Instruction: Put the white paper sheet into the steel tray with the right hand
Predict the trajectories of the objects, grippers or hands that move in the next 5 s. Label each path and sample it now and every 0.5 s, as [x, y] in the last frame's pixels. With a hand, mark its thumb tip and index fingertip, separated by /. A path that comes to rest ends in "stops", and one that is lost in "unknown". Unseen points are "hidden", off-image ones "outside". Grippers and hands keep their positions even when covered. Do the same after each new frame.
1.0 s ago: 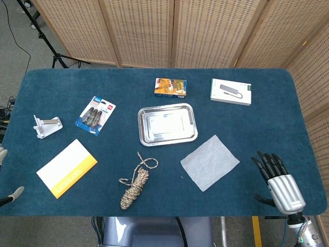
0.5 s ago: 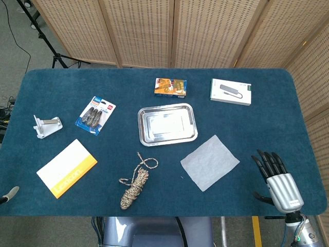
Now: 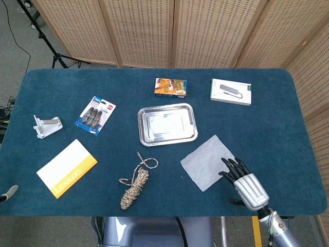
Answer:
white paper sheet: [210, 163] [210, 163] [210, 163] [210, 162] [208, 161] [206, 152] [200, 131] [185, 119] [172, 124] [169, 124] [168, 124]
right robot hand: [231, 201]/[219, 173] [215, 197]/[202, 177] [213, 192]/[201, 175] [211, 190]/[201, 176] [206, 185]/[201, 178] [203, 169]/[203, 165] [199, 143]/[200, 138] [177, 130]/[178, 126] [160, 132]/[158, 124] [153, 136]/[150, 129] [151, 135]/[148, 125]
left robot hand: [17, 186]/[0, 149] [16, 184]/[0, 148] [15, 183]/[0, 147] [15, 182]/[0, 146] [14, 182]/[0, 146] [12, 182]/[0, 146] [9, 183]/[0, 147] [8, 182]/[0, 146] [6, 179]/[0, 143] [5, 177]/[0, 140] [6, 174]/[0, 138]

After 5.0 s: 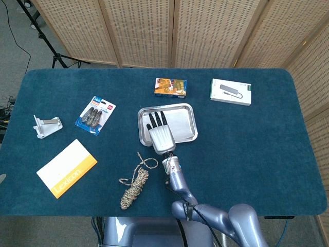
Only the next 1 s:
right robot hand: [151, 135]/[148, 125] [147, 148]/[139, 117] [161, 145]/[154, 125]

